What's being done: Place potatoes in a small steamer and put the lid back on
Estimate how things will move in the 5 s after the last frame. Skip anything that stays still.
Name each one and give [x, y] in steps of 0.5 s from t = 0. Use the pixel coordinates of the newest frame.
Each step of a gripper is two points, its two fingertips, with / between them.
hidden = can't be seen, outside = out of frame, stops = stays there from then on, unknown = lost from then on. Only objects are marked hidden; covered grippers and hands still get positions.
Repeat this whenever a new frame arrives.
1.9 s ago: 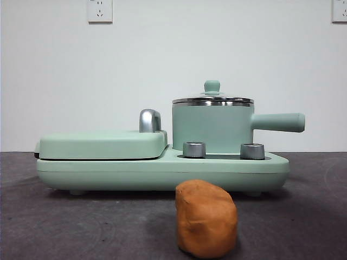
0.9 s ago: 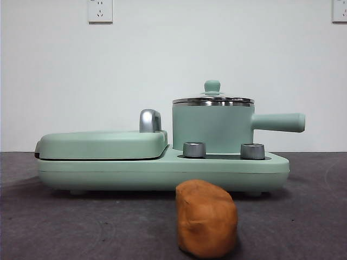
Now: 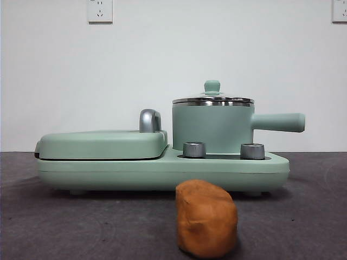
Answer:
orange-brown potato: [207, 219] [207, 219] [207, 219] [207, 219] [207, 219] [207, 219] [207, 219] [207, 219] [207, 219] [207, 219] [192, 180]
glass lid with green knob: [213, 96] [213, 96] [213, 96] [213, 96] [213, 96] [213, 96] [201, 73] [159, 38] [126, 21] [119, 19] [117, 20]
left gripper: outside [163, 42]/[200, 17] [192, 79]/[226, 70] [201, 90]/[232, 85] [205, 92]/[225, 90] [206, 92]/[222, 90] [194, 66]/[210, 64] [152, 27]/[168, 26] [119, 10]/[136, 10] [112, 8]/[130, 8] [110, 10]/[128, 10]
right gripper: outside outside outside outside outside outside [277, 2]/[330, 49] [226, 58]/[290, 97] [175, 143]/[253, 166] [162, 215]/[242, 220] [160, 187]/[216, 178]

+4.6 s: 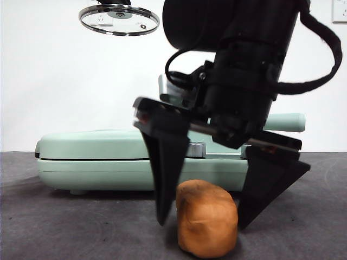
orange-brown potato: [207, 219] [190, 172] [194, 60] [220, 69] [219, 108] hidden hidden hidden hidden hidden hidden
glass lid with green knob: [119, 19] [117, 21] [106, 24] [107, 24] [106, 24] [106, 24] [106, 24] [108, 26] [114, 33] [139, 28] [185, 41]
left gripper: [112, 8]/[130, 8] [110, 10]/[128, 10] [100, 12]/[118, 12] [100, 12]/[118, 12] [99, 13]/[117, 13] [99, 13]/[117, 13] [99, 13]/[117, 13] [101, 14]/[119, 14] [107, 20]/[125, 21] [131, 15]/[149, 15] [176, 28]/[195, 27]
right gripper: [162, 224]/[241, 227] [160, 179]/[212, 168] [173, 62]/[209, 66] [205, 72]/[233, 71] [204, 112]/[229, 110] [206, 114]/[231, 112] [204, 111]/[233, 113] [200, 76]/[242, 87] outside outside outside

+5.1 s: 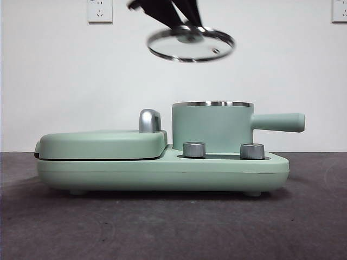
glass lid with green knob: [191, 43] [218, 74] [214, 88] [212, 92] [212, 94] stops
left gripper: [182, 30]/[201, 29] [210, 66]/[227, 64] [206, 80]/[223, 79] [205, 84]/[221, 84] [205, 89]/[222, 89] [208, 91]/[224, 90] [208, 91]/[224, 90] [196, 93]/[219, 87] outside outside outside

